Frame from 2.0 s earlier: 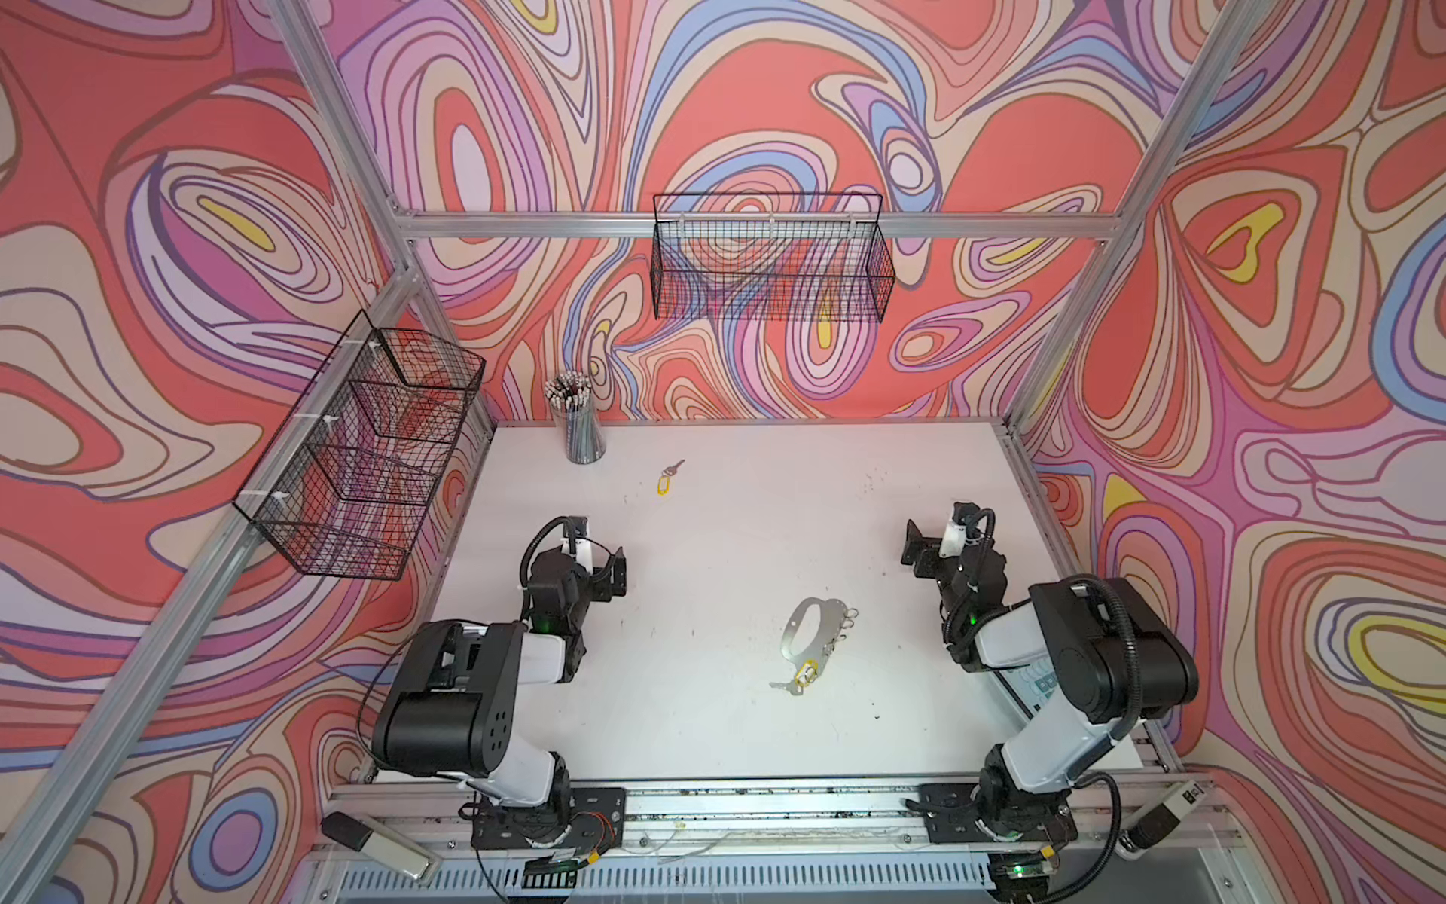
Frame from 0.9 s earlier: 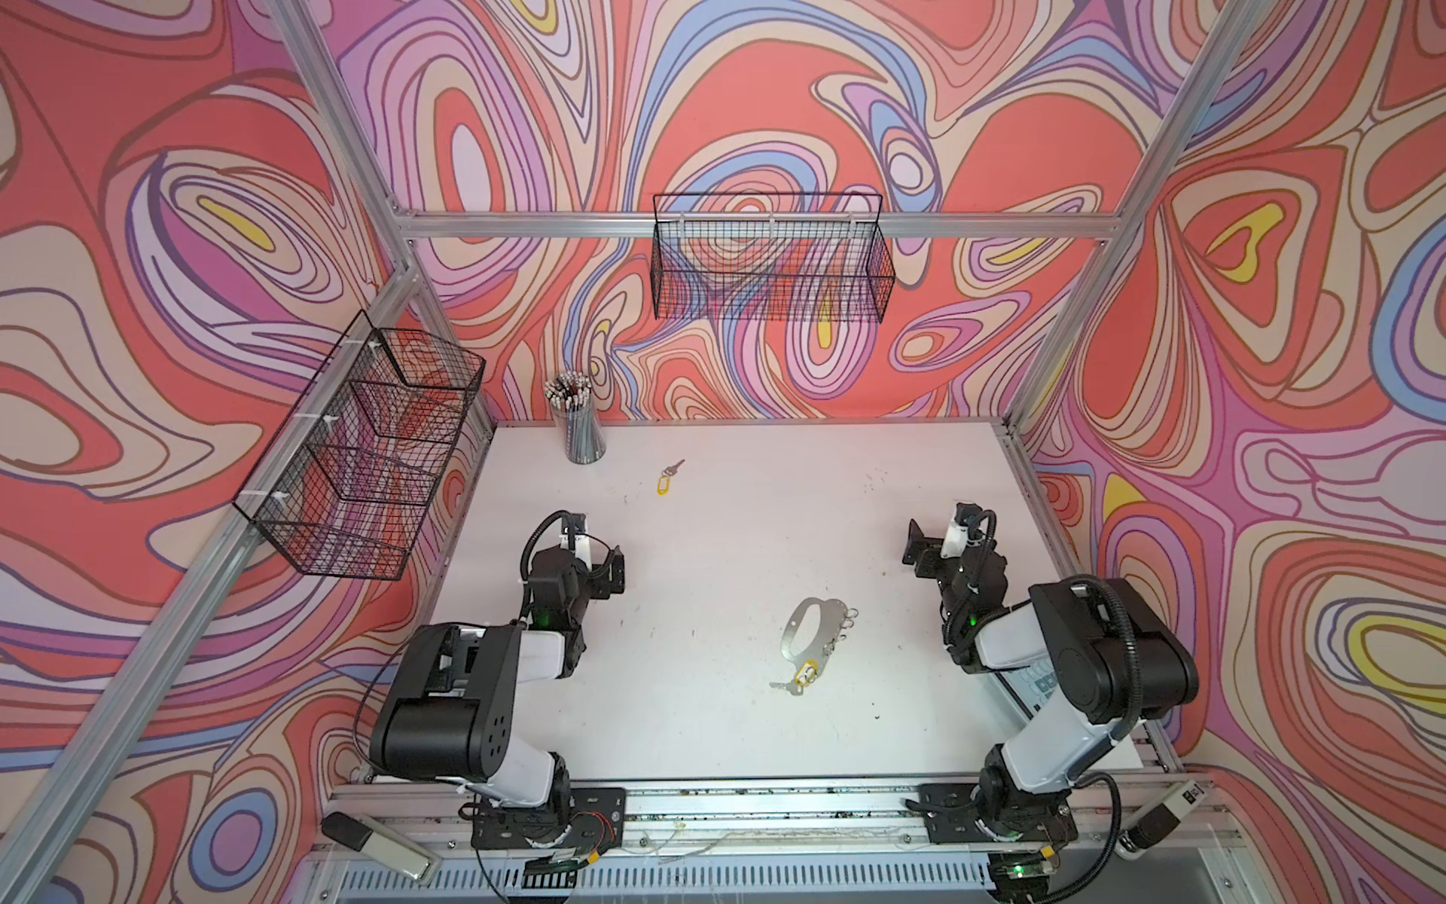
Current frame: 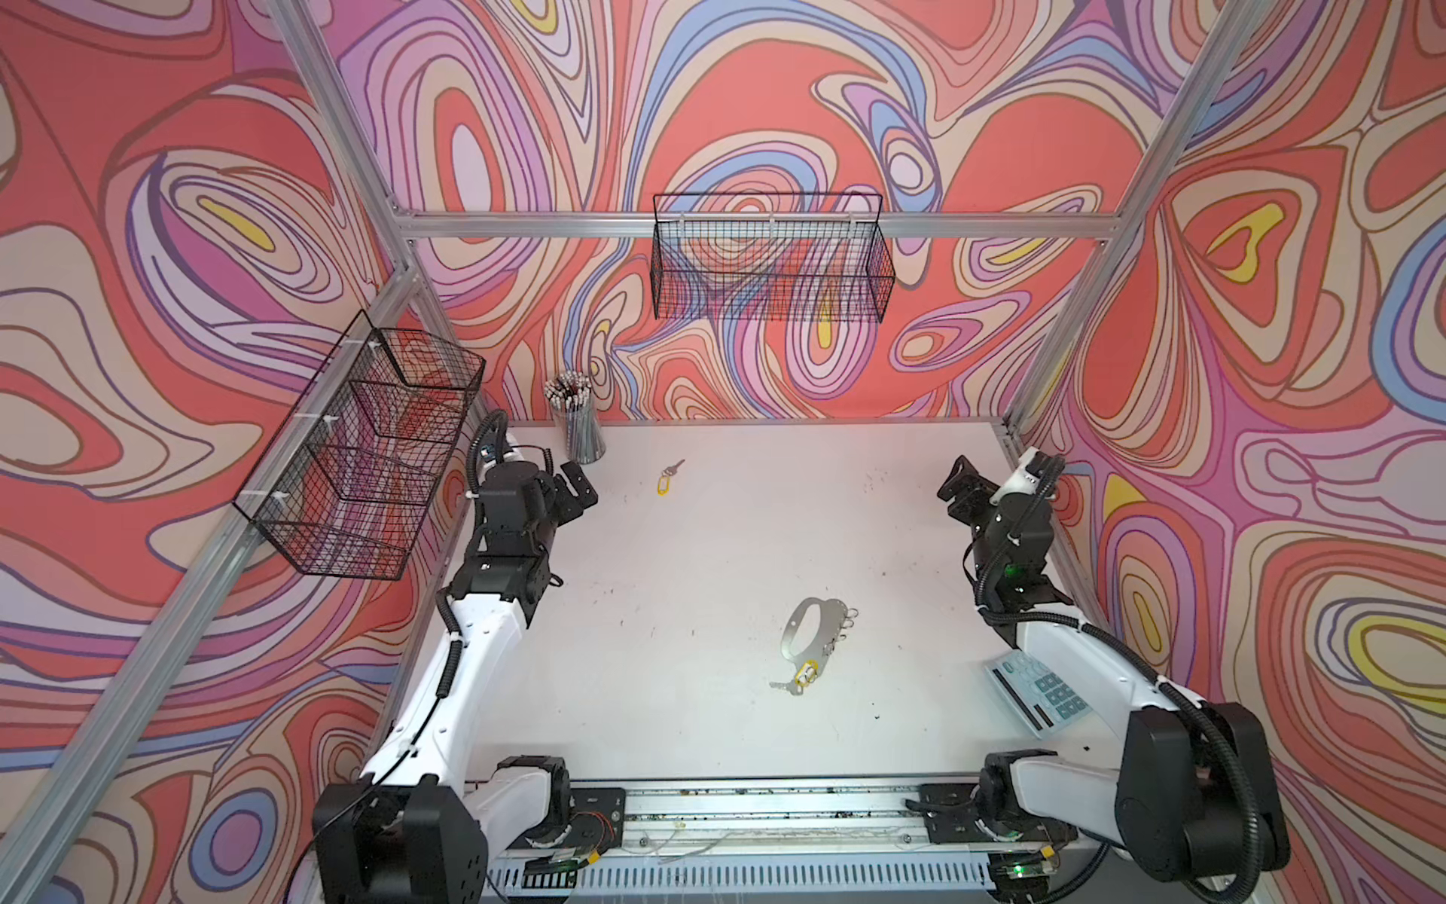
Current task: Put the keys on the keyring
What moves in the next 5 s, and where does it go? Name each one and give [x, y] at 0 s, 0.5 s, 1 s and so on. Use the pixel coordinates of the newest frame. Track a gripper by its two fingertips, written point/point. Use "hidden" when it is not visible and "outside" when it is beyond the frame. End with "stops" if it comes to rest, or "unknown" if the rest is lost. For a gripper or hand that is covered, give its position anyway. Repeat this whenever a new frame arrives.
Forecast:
large metal keyring with yellow key: [816, 635] [816, 635] [816, 635] [816, 635] [816, 635] [815, 636] [814, 637] [818, 628] [827, 588] [782, 580] [774, 575]
robot's left gripper: [522, 493]/[576, 466] [587, 565]/[634, 540] [668, 587]/[711, 583] [791, 626]/[809, 631] [826, 648]/[838, 654] [815, 649]/[829, 656] [823, 652]/[831, 656] [824, 638]/[825, 639] [806, 570]/[806, 570] [778, 555]/[778, 555] [774, 550]/[774, 551]
robot's right gripper: [960, 458]/[1009, 485] [918, 485]/[959, 508] [848, 553]/[888, 564] [865, 555]/[908, 569] [879, 560]/[925, 574] [879, 562]/[924, 575] [878, 565]/[924, 577] [873, 562]/[914, 571] [863, 534]/[887, 533] [839, 536]/[856, 529] [801, 554]/[819, 542]

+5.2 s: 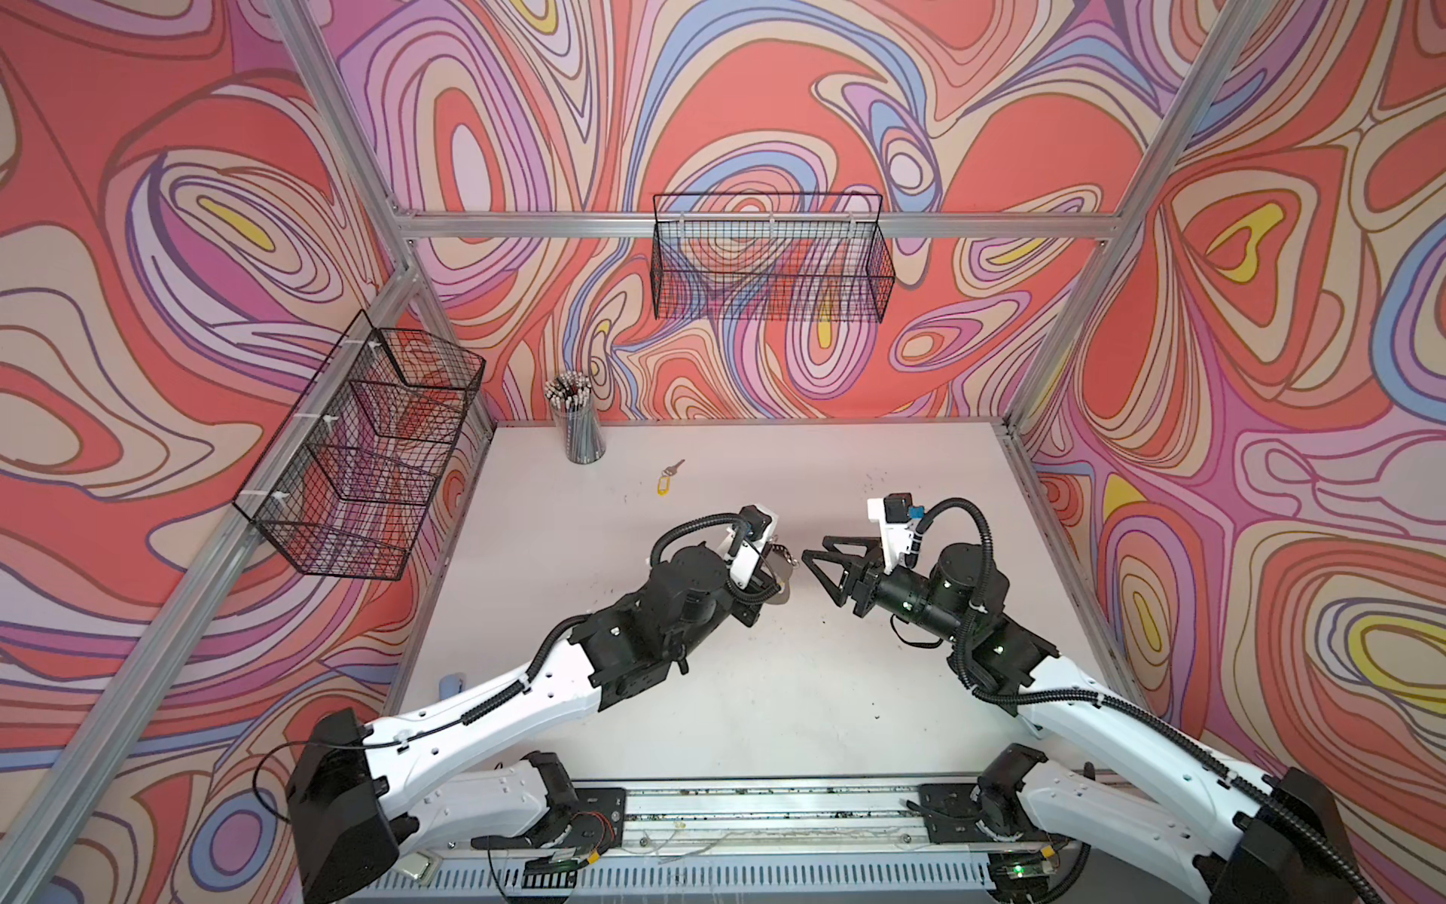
large metal keyring with yellow key: [775, 574] hidden hidden hidden [734, 572] [740, 578] [748, 585] [756, 594] [766, 607] [775, 620] [777, 624]
robot's left gripper: [768, 546]/[768, 546] [749, 556]/[749, 556] [748, 581]/[748, 581] [760, 579]/[760, 579] [749, 546]/[749, 546] [731, 530]/[751, 531] [712, 555]/[718, 555] [740, 599]/[747, 598] [709, 568]/[736, 565] [655, 562]/[686, 558] [657, 566]/[687, 563]
robot's right gripper: [803, 554]/[822, 541] [799, 577]/[821, 566] [802, 582]/[826, 575] [796, 600]/[816, 597] [786, 595]/[805, 593] [786, 593]/[805, 592] [786, 593]/[806, 591] [787, 591]/[807, 590] [781, 586]/[801, 581] [741, 585]/[752, 577] [748, 605]/[754, 600]

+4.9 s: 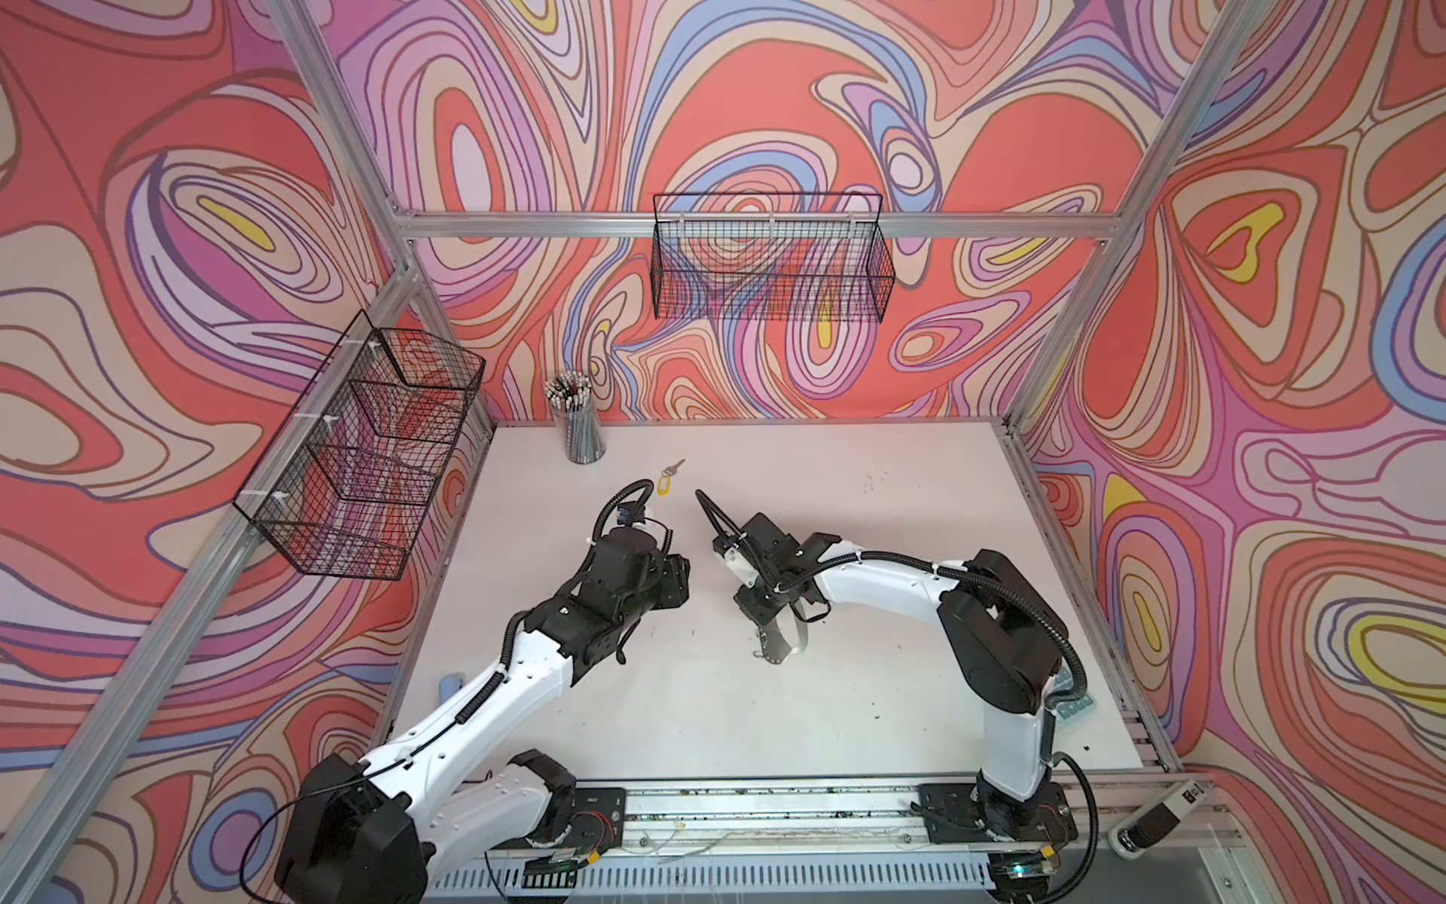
large metal keyring with yellow key: [777, 624] [777, 624] [777, 624] [752, 595] [726, 566] [736, 542] [757, 512] [757, 511] [753, 515] [759, 517] [763, 520]
robot's left gripper: [656, 567]/[687, 563] [657, 566]/[688, 563] [659, 568]/[689, 565] [661, 569]/[691, 566] [670, 562]/[699, 559] [692, 504]/[716, 508] [711, 499]/[728, 506] [728, 492]/[740, 500] [732, 487]/[743, 495] [743, 485]/[752, 491] [754, 487]/[754, 487]
robot's right gripper: [748, 605]/[754, 599] [750, 611]/[757, 603] [752, 605]/[754, 603] [749, 597]/[750, 596] [742, 556]/[742, 556] [743, 521]/[743, 520] [773, 478]/[773, 477] [763, 477]/[763, 477] stops

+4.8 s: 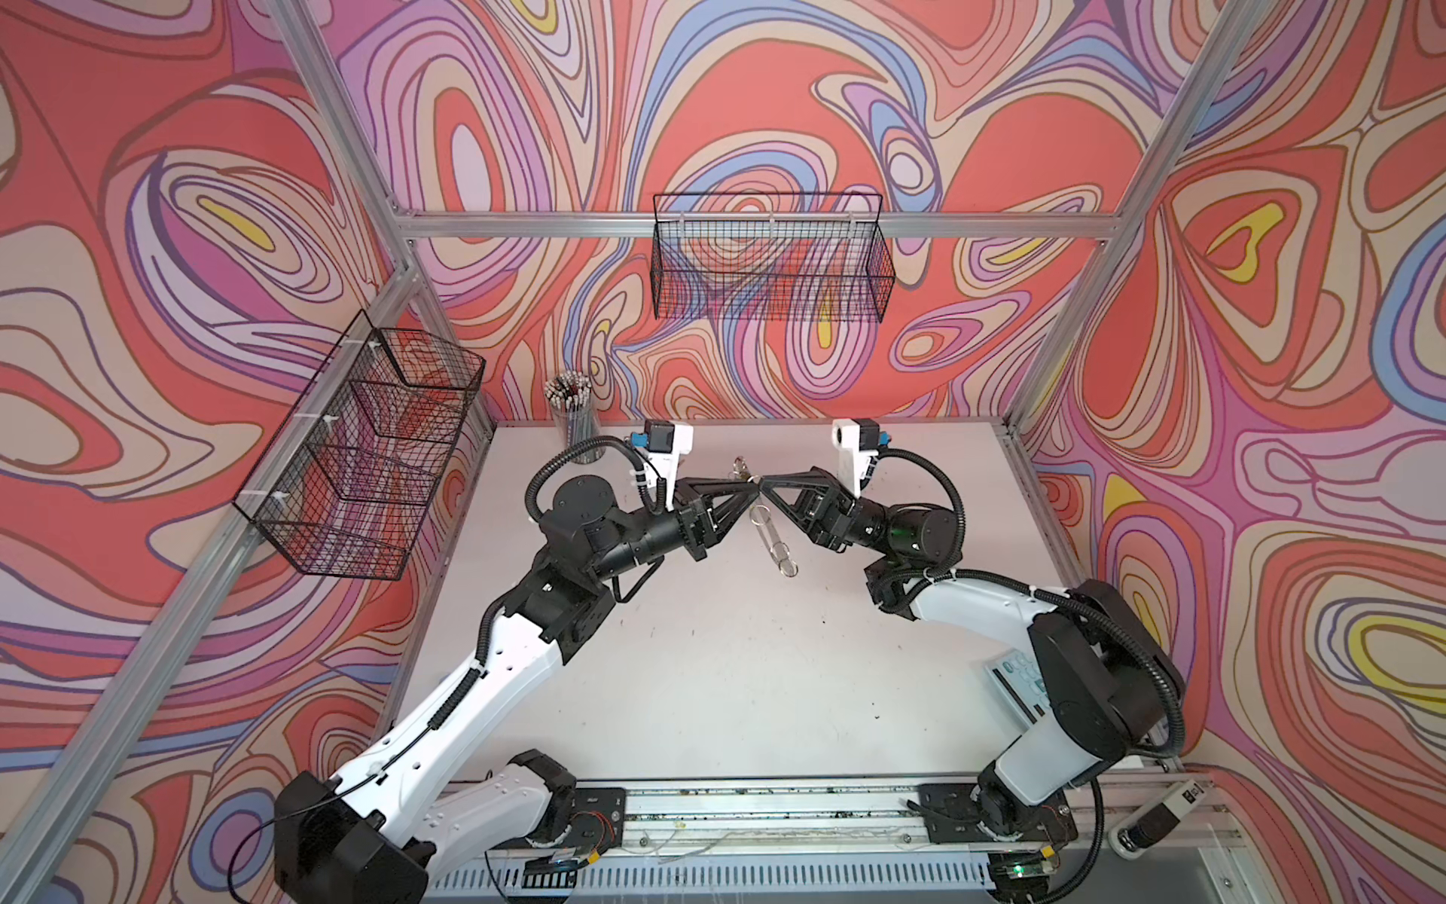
large metal keyring with yellow key: [766, 520] [759, 521] [751, 521] [742, 520] [733, 518] [731, 524] [734, 536] [737, 547] [742, 564] [748, 581] [749, 589]
robot's left gripper: [751, 485]/[757, 489] [754, 487]/[754, 487] [750, 492]/[750, 492] [733, 492]/[734, 493] [737, 499]/[737, 499] [737, 485]/[737, 485] [725, 511]/[725, 511] [728, 515]/[728, 515] [741, 552]/[741, 552] stops
robot's right gripper: [762, 483]/[762, 482] [769, 494]/[761, 483] [800, 494]/[795, 478] [793, 498]/[795, 484] [753, 538]/[758, 521] [744, 549]/[755, 528] [755, 542]/[770, 523] [751, 549]/[765, 530] [766, 539]/[769, 524] [752, 558]/[752, 545] [748, 564]/[748, 556]

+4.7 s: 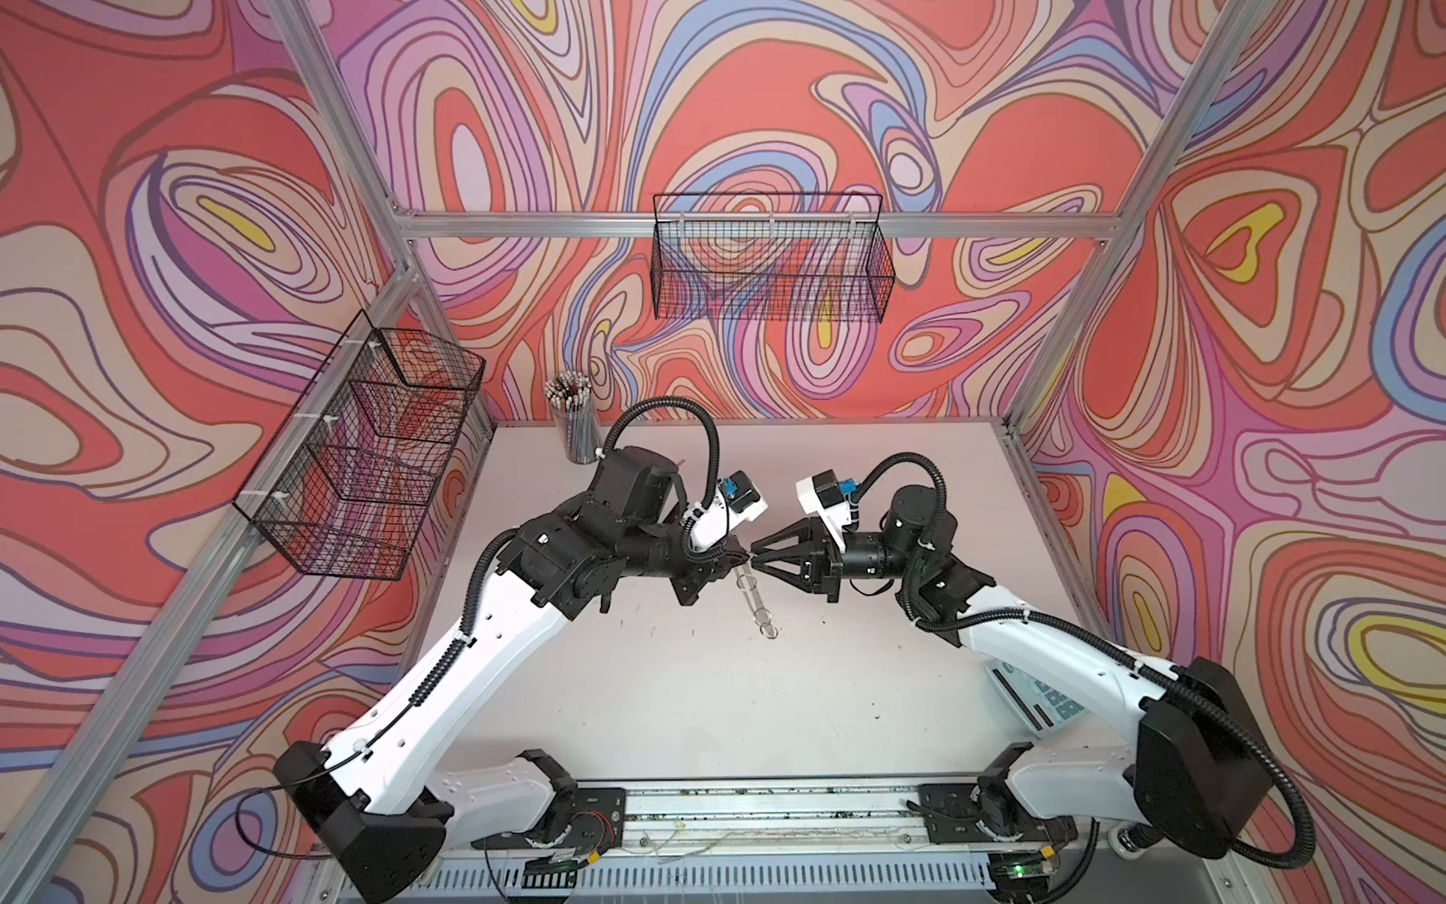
large metal keyring with yellow key: [750, 588] [748, 590] [746, 592] [752, 576] [761, 549] [757, 549] [754, 553] [754, 556] [764, 578] [743, 588] [748, 588]
robot's left gripper: [745, 557]/[746, 558] [748, 563]/[748, 563] [749, 566]/[749, 566] [749, 551]/[758, 567] [732, 514]/[744, 531] [756, 505]/[764, 517] [765, 516]/[767, 520] [767, 521]/[767, 521] [754, 541]/[755, 542] stops
robot's right gripper: [752, 562]/[751, 550] [748, 565]/[748, 556] [749, 567]/[748, 560] [752, 562]/[752, 561] [765, 526]/[765, 525] [768, 524]/[767, 523] [768, 524]/[768, 523] [768, 531]/[763, 515] [773, 532]/[775, 516] [763, 556]/[764, 539] [758, 559]/[759, 545]

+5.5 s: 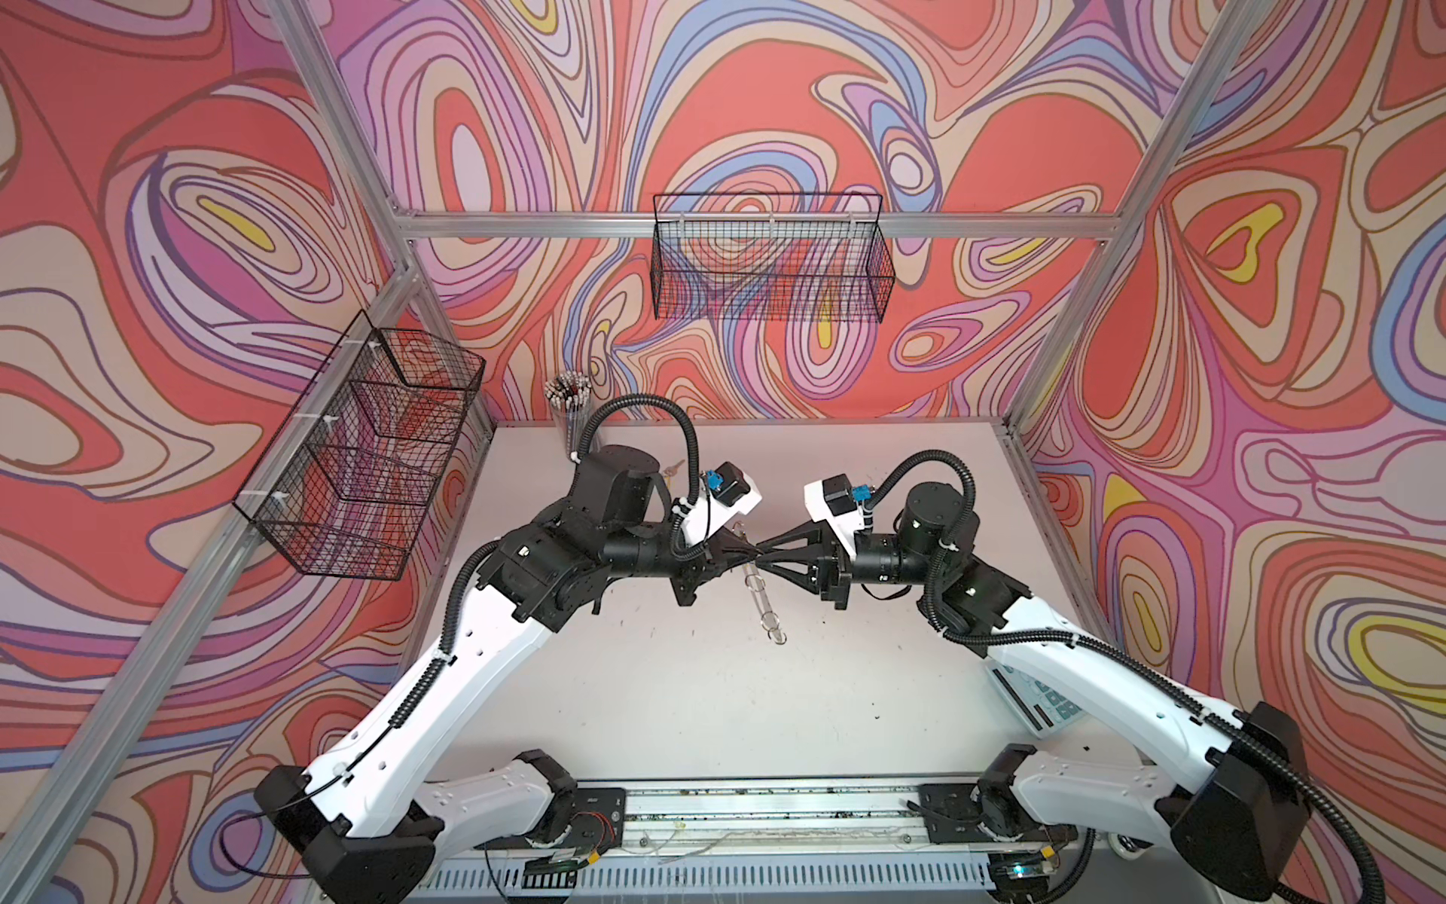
large metal keyring with yellow key: [759, 592] [766, 588] [766, 592] [758, 595] [745, 591] [752, 565] [751, 545] [758, 546] [764, 547] [775, 534] [770, 533]
robot's left gripper: [754, 553]/[754, 554] [754, 554]/[754, 554] [755, 557]/[756, 557] [755, 558]/[755, 558] [754, 555]/[755, 558] [720, 503]/[741, 529] [718, 506]/[733, 524] [735, 514]/[744, 527] [744, 516]/[751, 529] [719, 497]/[730, 509] [721, 494]/[732, 506]
robot's right gripper: [756, 560]/[756, 550] [756, 560]/[757, 555] [756, 561]/[757, 557] [755, 561]/[755, 559] [754, 560]/[754, 559] [765, 534]/[765, 533] [761, 520]/[761, 519] [766, 519]/[766, 518] [768, 516]/[768, 515] [785, 504]/[785, 503] [780, 508]/[781, 507]

